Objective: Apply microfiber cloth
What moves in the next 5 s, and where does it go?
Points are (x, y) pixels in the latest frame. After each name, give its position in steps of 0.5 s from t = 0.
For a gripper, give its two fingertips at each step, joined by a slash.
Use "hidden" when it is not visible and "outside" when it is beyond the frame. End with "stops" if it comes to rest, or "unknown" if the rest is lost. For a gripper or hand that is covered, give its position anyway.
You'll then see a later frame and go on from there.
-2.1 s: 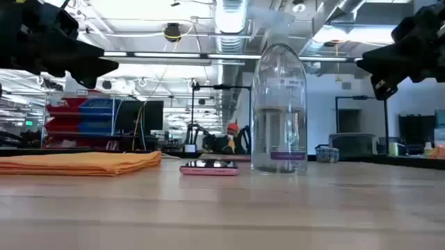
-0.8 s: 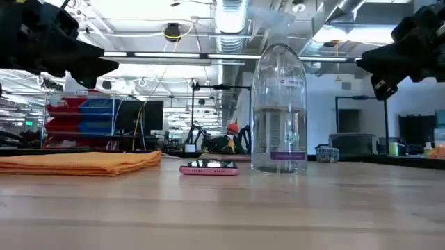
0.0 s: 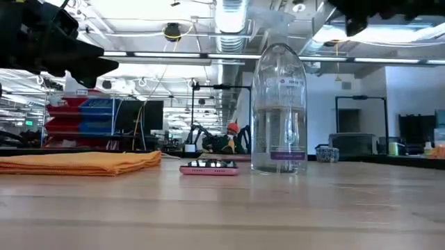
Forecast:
clear spray bottle: (279, 103) (279, 103) (284, 98) (305, 86) (360, 71) (406, 62) (410, 74) (414, 87) (415, 85) (424, 66) hidden
right gripper: (325, 0)/(325, 0) (296, 10)/(299, 22) (275, 19)/(279, 34) (266, 26)/(270, 35) outside outside outside outside outside outside outside

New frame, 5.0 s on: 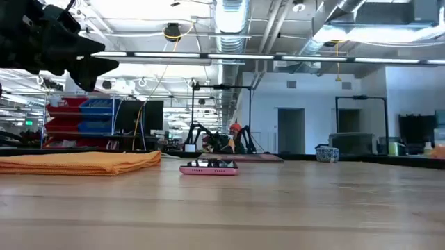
pink smartphone: (209, 167) (209, 167) (209, 167) (209, 167) (209, 167) (217, 167) (251, 168) (272, 168) (298, 168) (327, 166) (327, 153)
orange microfiber cloth: (75, 163) (75, 163) (75, 163) (75, 163) (75, 163) (87, 163) (136, 165) (148, 165) (164, 166) (192, 166) (203, 166)
left gripper: (106, 47)/(120, 65) (106, 47)/(120, 65) (108, 48)/(120, 65) (120, 54)/(125, 72) (127, 88)/(126, 94) (123, 148)/(122, 143) (193, 150)/(188, 147) (235, 119)/(236, 116) (260, 154)/(261, 150) (294, 171)/(295, 167) (280, 148)/(282, 143)
right gripper: outside outside outside outside (212, 86)/(217, 84) (207, 160)/(212, 159) (254, 151)/(258, 149) (295, 103)/(295, 98) (322, 138)/(330, 144) (310, 144)/(327, 163) (303, 136)/(320, 153)

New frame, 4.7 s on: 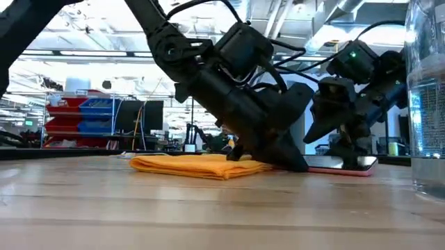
pink smartphone: (335, 165) (322, 145) (312, 129) (310, 121) (294, 81) (270, 85) (245, 102) (235, 108) (233, 99) (231, 83) (231, 74)
orange microfiber cloth: (203, 166) (203, 166) (203, 165) (226, 166) (232, 167) stops
left gripper: (306, 172)/(307, 167) (263, 132)/(264, 127) (188, 117)/(192, 112) (132, 158)/(137, 153) (190, 118)/(194, 113) (207, 93)/(208, 93) (208, 76)/(206, 83) (206, 61)/(204, 74) (194, 28)/(195, 44) (188, 41)/(188, 55) (209, 66)/(202, 81)
right gripper: (305, 142)/(323, 161) (303, 132)/(318, 148) (301, 125)/(314, 138) (299, 117)/(312, 129) (286, 77)/(297, 88) (271, 81)/(277, 89) (256, 98)/(257, 104) (239, 110)/(246, 111) (228, 102)/(241, 101) (225, 81)/(236, 84) (223, 70)/(235, 77)

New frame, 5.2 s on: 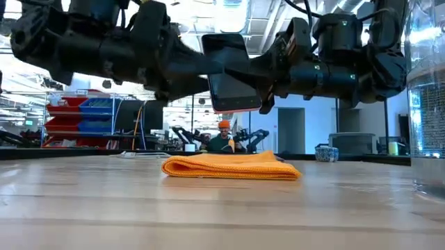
clear spray bottle: (439, 90) (439, 90) (439, 90) (439, 90) (439, 90) (439, 90) (431, 88) (416, 85) (409, 83) (413, 81) (417, 80)
left gripper: (224, 68)/(212, 85) (253, 81)/(235, 91) (246, 96)/(229, 99) (240, 103)/(226, 104) (240, 102)/(225, 104) (240, 102)/(225, 103) (240, 102)/(225, 103) (240, 102)/(225, 103) (241, 102)/(227, 104) (245, 102)/(230, 104) (248, 101)/(234, 104)
right gripper: (223, 69)/(235, 76) (225, 60)/(236, 68) (233, 67)/(244, 73) (268, 69)/(275, 70) outside outside outside outside outside outside outside

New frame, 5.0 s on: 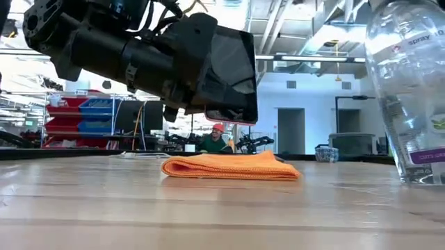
clear spray bottle: (417, 80) (428, 83) (435, 85) (427, 83) (416, 83) (420, 83) (421, 62) (400, 73) (413, 83) (424, 83) (424, 83)

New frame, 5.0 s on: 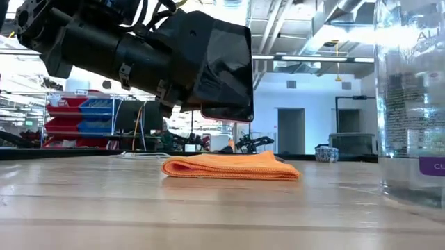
clear spray bottle: (424, 83) (419, 85) (419, 85) (416, 85) (409, 86) (381, 83) (370, 80) (372, 80) (365, 80) (357, 80) (341, 80)
pink smartphone: (227, 70) (227, 72) (227, 72) (228, 72) (228, 72) (228, 72) (228, 69) (229, 66) (229, 66) (229, 65) (233, 60)
left gripper: (245, 101)/(230, 103) (244, 103)/(229, 104) (245, 102)/(230, 104) (246, 102)/(230, 104) (246, 102)/(231, 104) (246, 102)/(231, 104) (246, 98)/(231, 101) (247, 94)/(232, 97) (247, 93)/(232, 97) (248, 93)/(232, 97) (252, 87)/(236, 91)

